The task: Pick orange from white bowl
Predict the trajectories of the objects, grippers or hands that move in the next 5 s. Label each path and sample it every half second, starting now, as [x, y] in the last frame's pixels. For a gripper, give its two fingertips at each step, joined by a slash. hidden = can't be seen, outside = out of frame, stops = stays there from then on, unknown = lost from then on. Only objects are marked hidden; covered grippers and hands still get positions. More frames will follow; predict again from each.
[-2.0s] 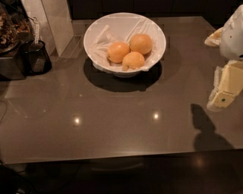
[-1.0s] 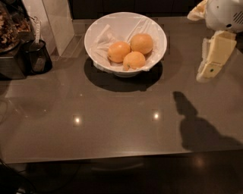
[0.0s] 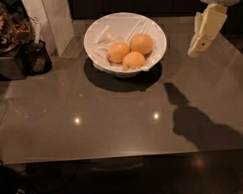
robot gripper: [178, 0]/[192, 55] [166, 0]/[181, 48] [146, 0]/[162, 44] [136, 0]/[153, 47] [134, 0]/[151, 47] [140, 12]/[153, 54] [142, 16]/[153, 56] [140, 18]/[149, 57] [137, 21]/[146, 57] [135, 24]/[143, 56] [134, 26]/[142, 56]

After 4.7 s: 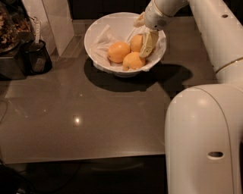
orange: [141, 44] [141, 44] [141, 44] [141, 44] [140, 44] [141, 44] [141, 44] [140, 44] [139, 44] [137, 44] [135, 44]
robot gripper: [134, 25]/[142, 56] [133, 26]/[143, 57] [133, 27]/[143, 57] [135, 26]/[145, 58] [138, 25]/[149, 58] [138, 25]/[151, 59] [136, 27]/[149, 60] [134, 30]/[147, 61] [133, 32]/[144, 59] [133, 34]/[142, 57] [132, 36]/[139, 55]

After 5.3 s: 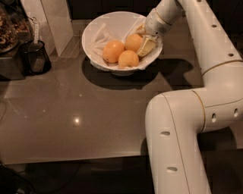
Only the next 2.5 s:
orange: [135, 44] [136, 44] [140, 44] [149, 43] [163, 42] [173, 42]
robot gripper: [132, 36]/[139, 55] [133, 35]/[140, 55] [138, 35]/[144, 56] [148, 32]/[152, 55] [160, 29]/[165, 56] [168, 27]/[175, 57]

